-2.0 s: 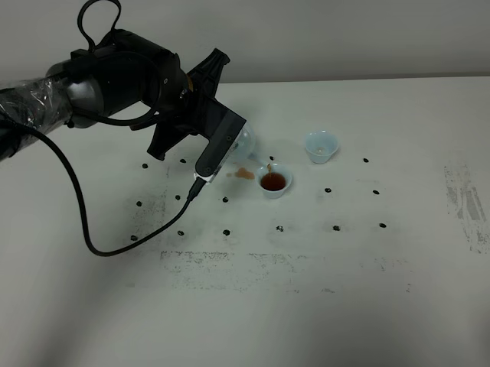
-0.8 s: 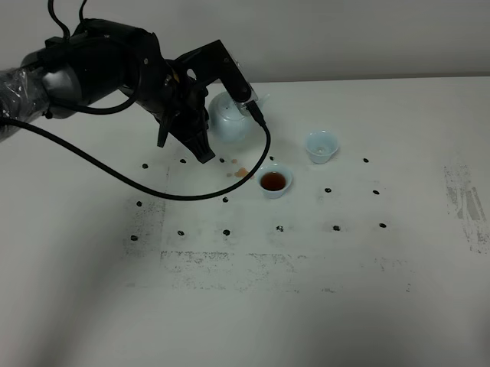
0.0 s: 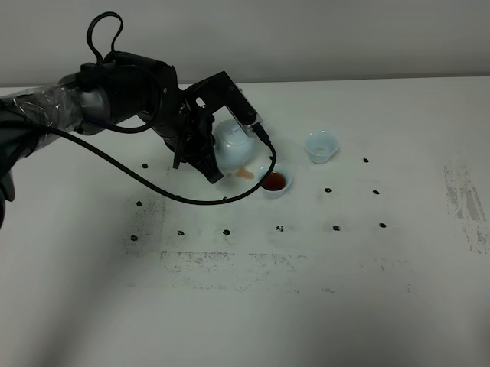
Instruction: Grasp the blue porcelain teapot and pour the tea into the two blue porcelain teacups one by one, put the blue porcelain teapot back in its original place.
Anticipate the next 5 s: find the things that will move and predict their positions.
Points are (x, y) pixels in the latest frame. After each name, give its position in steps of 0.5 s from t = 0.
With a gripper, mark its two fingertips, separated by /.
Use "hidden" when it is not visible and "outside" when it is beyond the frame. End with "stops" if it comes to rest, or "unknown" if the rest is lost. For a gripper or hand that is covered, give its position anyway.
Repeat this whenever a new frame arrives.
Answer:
pale blue porcelain teapot: (234, 144) (247, 108) (270, 107) (276, 117) (279, 117) (278, 113) (281, 112) (284, 111) (286, 108) stops
black robot gripper: (214, 156)/(208, 150) (222, 116)/(219, 108) (242, 106)/(243, 98) (248, 111)/(250, 103) (251, 109)/(255, 101) (252, 104)/(256, 96) (255, 101)/(260, 93) (259, 99)/(263, 92) (260, 95)/(265, 88) stops

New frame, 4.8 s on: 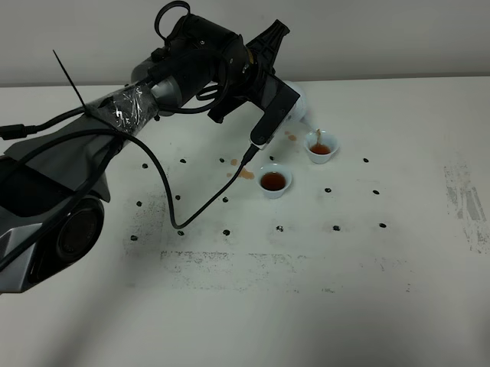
pale blue porcelain teapot: (287, 105) (286, 105) (285, 104) (284, 104) (284, 104) (284, 104) (285, 105) (286, 105) (277, 96) (269, 89) (274, 107)
black robot gripper: (262, 92)/(266, 85) (261, 92)/(266, 85) (261, 91)/(265, 85) (260, 91)/(265, 84) (260, 91)/(265, 84) (260, 91)/(265, 84) (260, 94)/(264, 87) (259, 98)/(262, 90) (254, 100)/(253, 93) (251, 103)/(245, 97) (256, 122)/(251, 116)

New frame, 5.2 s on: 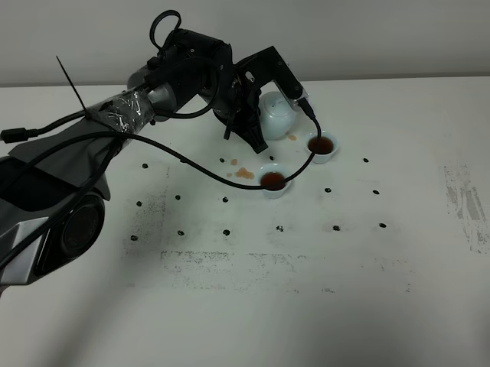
pale blue porcelain teapot: (276, 115) (265, 96) (240, 82) (217, 85) (195, 85) (159, 109) (137, 127) (133, 125) (139, 140) (143, 145) (141, 150)
black robot gripper: (258, 129)/(253, 123) (248, 111)/(242, 105) (223, 98)/(217, 93) (200, 102)/(194, 96) (178, 103)/(172, 98) (145, 130)/(137, 126) (126, 148)/(119, 145) (123, 146)/(116, 143) (129, 160)/(121, 157) (133, 164)/(126, 161) (131, 170)/(123, 167)

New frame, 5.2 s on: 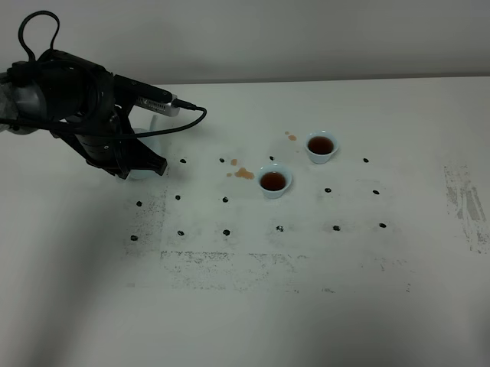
black robot gripper: (129, 173)/(122, 170) (131, 176)/(117, 172) (133, 186)/(111, 180) (114, 184)/(91, 178) (24, 200)/(8, 203) outside outside outside outside outside outside

